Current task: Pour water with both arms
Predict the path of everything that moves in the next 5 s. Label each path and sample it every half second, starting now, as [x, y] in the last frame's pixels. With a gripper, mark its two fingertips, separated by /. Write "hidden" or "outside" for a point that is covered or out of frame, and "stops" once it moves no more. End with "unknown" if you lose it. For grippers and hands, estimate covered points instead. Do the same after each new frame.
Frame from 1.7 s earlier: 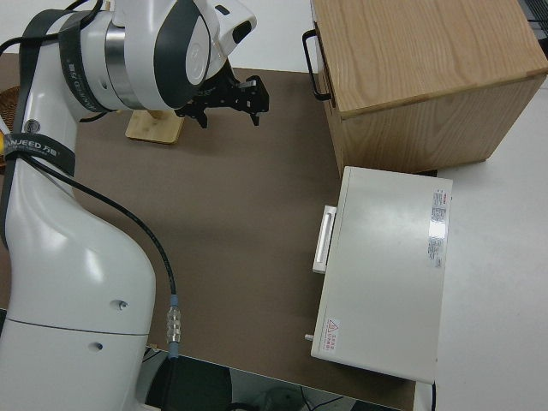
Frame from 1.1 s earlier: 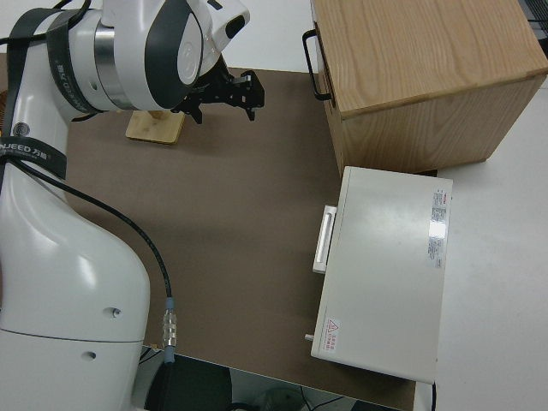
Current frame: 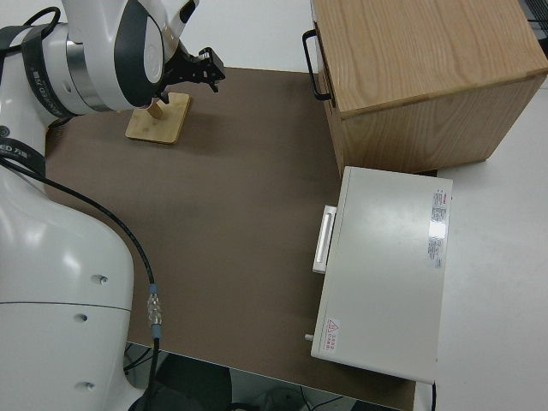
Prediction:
robot's right gripper: [213, 88]/[168, 99] [182, 75]/[143, 94] [173, 69]/[140, 92] [165, 68]/[139, 95] [153, 66]/[133, 97] [156, 64]/[137, 94] [161, 67]/[145, 93] [157, 70]/[147, 87] [155, 72]/[146, 85] [155, 75]/[147, 85] [152, 77]/[145, 86]

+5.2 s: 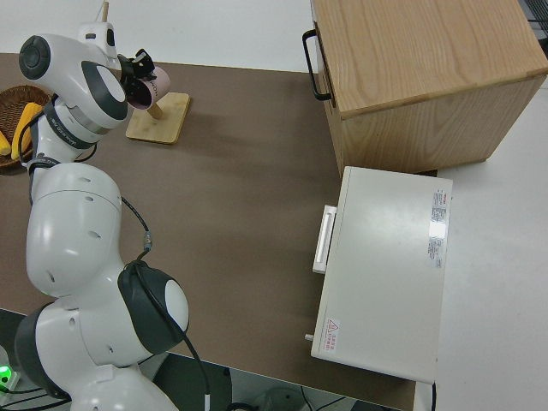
pink mug: [148, 87] [148, 88] [149, 89] [149, 89] [149, 89] [148, 89] [148, 89] [148, 90] [150, 90] [156, 90] [163, 89]
robot's right gripper: [153, 76]/[146, 84] [154, 77]/[151, 81] [156, 78]/[153, 81] [156, 78]/[153, 81] [156, 79]/[153, 81] [155, 79]/[153, 82] [153, 78]/[151, 80] [154, 79]/[152, 81] [157, 81]/[154, 84] [159, 79]/[156, 82] [170, 76]/[167, 79]

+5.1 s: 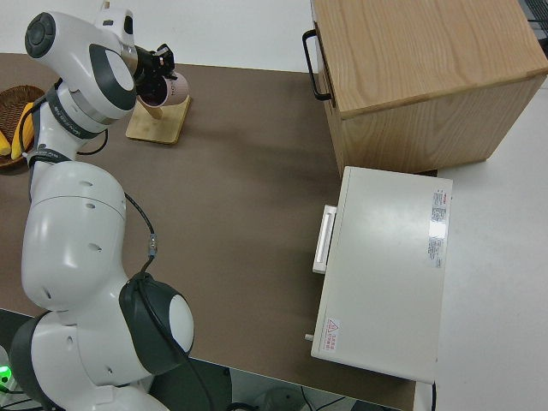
pink mug: [164, 89] [180, 97] [196, 104] [166, 117] [130, 131] [100, 143] [75, 152] [63, 159] [59, 163] [57, 167] [56, 170]
robot's right gripper: [174, 77]/[172, 80] [203, 79]/[200, 82] [209, 100]/[206, 102] [188, 123]/[184, 123] [153, 133]/[149, 133] [109, 150]/[105, 149] [84, 157]/[80, 156] [72, 171]/[69, 170] [73, 178]/[71, 176] [69, 190]/[67, 188] [64, 191]/[62, 189]

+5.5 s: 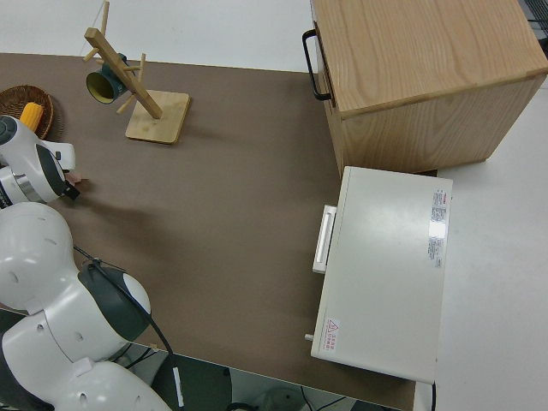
robot's left gripper: outside outside outside outside outside [5, 204]/outside [16, 205]/outside [12, 207]/outside [17, 207]/[1, 199] [13, 205]/outside [16, 209]/[0, 201]
robot's right gripper: [73, 196]/[52, 181] [71, 189]/[46, 171] [100, 167]/[69, 158] [149, 134]/[115, 138] [206, 110]/[168, 117] [234, 107]/[191, 113] [262, 123]/[216, 125] [259, 126]/[212, 129] [252, 125]/[205, 129] stops

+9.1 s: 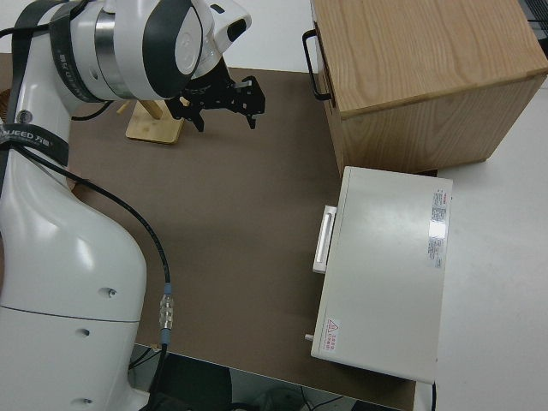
robot's left gripper: [6, 202]/outside [16, 212]/outside [2, 207]/outside outside outside outside outside outside outside outside outside

